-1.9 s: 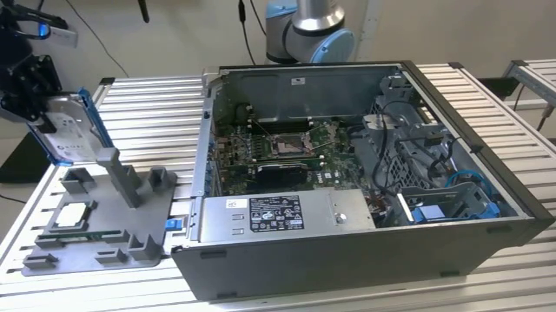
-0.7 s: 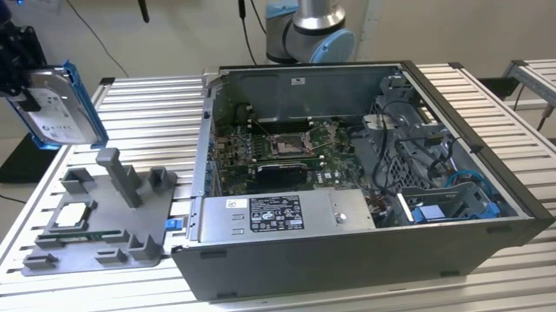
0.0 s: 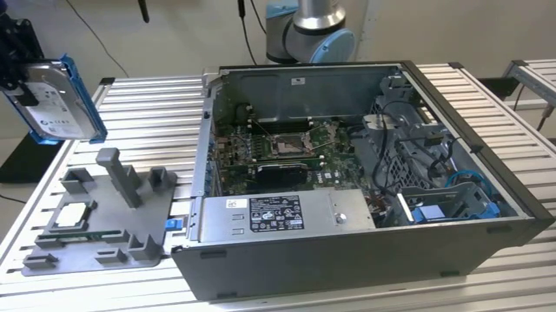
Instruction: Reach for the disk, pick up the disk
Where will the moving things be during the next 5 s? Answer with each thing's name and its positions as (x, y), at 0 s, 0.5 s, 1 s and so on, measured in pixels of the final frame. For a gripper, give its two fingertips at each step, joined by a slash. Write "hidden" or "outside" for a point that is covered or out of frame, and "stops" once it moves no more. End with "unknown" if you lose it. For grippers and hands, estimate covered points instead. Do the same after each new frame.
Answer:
hard disk in blue caddy: (55, 101) (50, 93) (45, 83) (38, 71) (31, 61) (25, 50) (21, 45) (20, 40) (20, 36) (21, 29) (19, 22)
gripper: (34, 103)/(34, 103) (30, 96)/(30, 96) (22, 85)/(22, 85) (14, 74)/(14, 74) (6, 62)/(6, 62) outside outside outside outside outside outside

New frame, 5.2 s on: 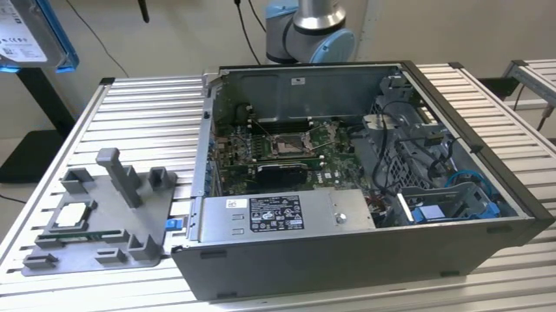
hard disk in blue caddy: (17, 16) (13, 10) (16, 9) (21, 9) (35, 8) (49, 7) (63, 7) (76, 6) (89, 6) (101, 5) (115, 5)
gripper: outside outside outside outside outside (12, 1)/(12, 1) (27, 0)/(27, 0) outside outside outside outside

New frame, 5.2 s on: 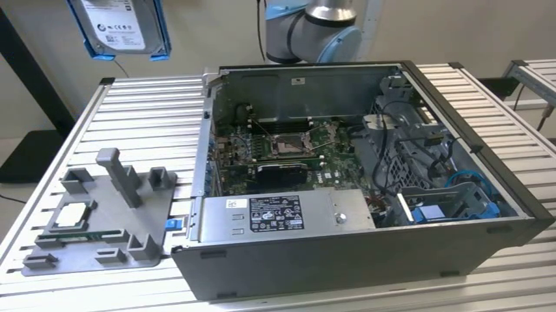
hard disk in blue caddy: (121, 5) (133, 5) (145, 5) (157, 4) (169, 4) (182, 3) (194, 3) (207, 3) (220, 3) (234, 2) (248, 2)

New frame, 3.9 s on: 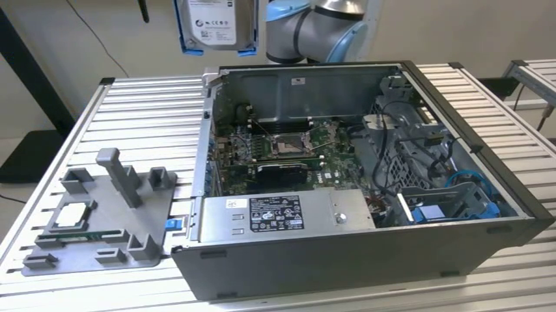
hard disk in blue caddy: (217, 3) (231, 2) (245, 2) (259, 2) (274, 2) (290, 2) (305, 2) (320, 2) (334, 1) (349, 1) (361, 1)

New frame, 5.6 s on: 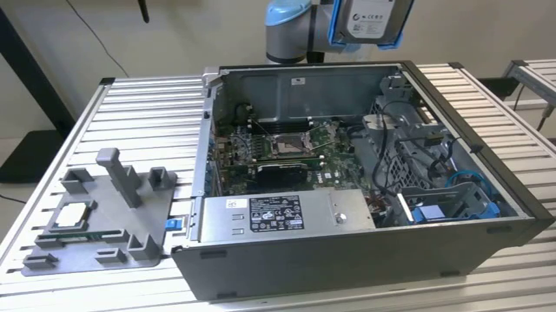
hard disk in blue caddy: (374, 0) (381, 0) (387, 0) (389, 1) (392, 3) (396, 6) (399, 9) (403, 11) (404, 13) stops
gripper: outside outside outside outside outside outside (386, 5)/(386, 5) (387, 7)/(387, 7) (388, 7)/(388, 7) (388, 8)/(388, 8) (391, 10)/(391, 10)

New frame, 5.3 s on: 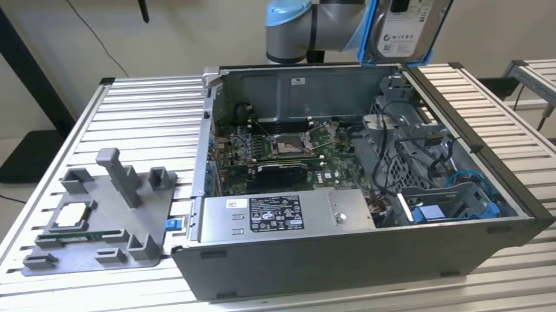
hard disk in blue caddy: (408, 16) (411, 18) (414, 20) (422, 23) (431, 26) (437, 30) (443, 35) (450, 40) (458, 47) (467, 56) (476, 64)
gripper: (393, 12)/(393, 12) (395, 14)/(395, 14) (398, 17)/(398, 17) (406, 20)/(406, 20) (414, 23)/(414, 23) (419, 27)/(419, 27) (424, 32)/(424, 32) (430, 37)/(430, 37) (436, 43)/(436, 43) (444, 51)/(444, 51) (454, 60)/(454, 60)

